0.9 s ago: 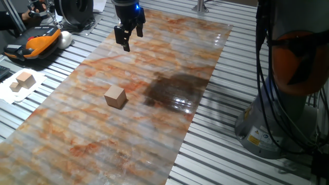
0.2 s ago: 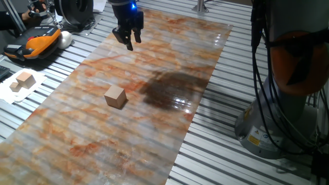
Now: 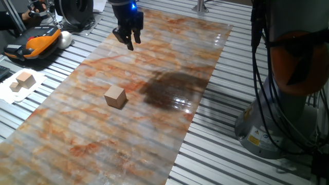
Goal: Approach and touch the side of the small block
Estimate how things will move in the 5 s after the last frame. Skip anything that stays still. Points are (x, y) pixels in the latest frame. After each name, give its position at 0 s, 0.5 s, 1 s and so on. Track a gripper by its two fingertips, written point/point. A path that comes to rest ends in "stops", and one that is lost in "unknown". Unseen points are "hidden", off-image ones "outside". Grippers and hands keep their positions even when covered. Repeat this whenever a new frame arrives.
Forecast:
gripper: (131, 49)/(138, 42) (134, 47)/(136, 45) (134, 46)/(134, 46) (134, 46)/(134, 46) (134, 46)/(134, 46) (134, 46)/(134, 46) (134, 46)/(134, 46) (134, 46)/(134, 46) (134, 46)/(134, 46) (134, 46)/(134, 46) (133, 51)/(133, 51)

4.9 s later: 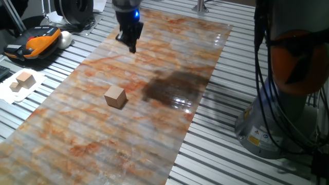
gripper: (133, 51)/(133, 51) (126, 63)/(126, 63) (125, 74)/(125, 74) (124, 80)/(124, 80) (124, 83)/(124, 83) (124, 86)/(124, 86) (123, 87)/(123, 87) (122, 87)/(122, 87) (121, 88)/(121, 88) (121, 88)/(121, 88) (121, 82)/(121, 82)

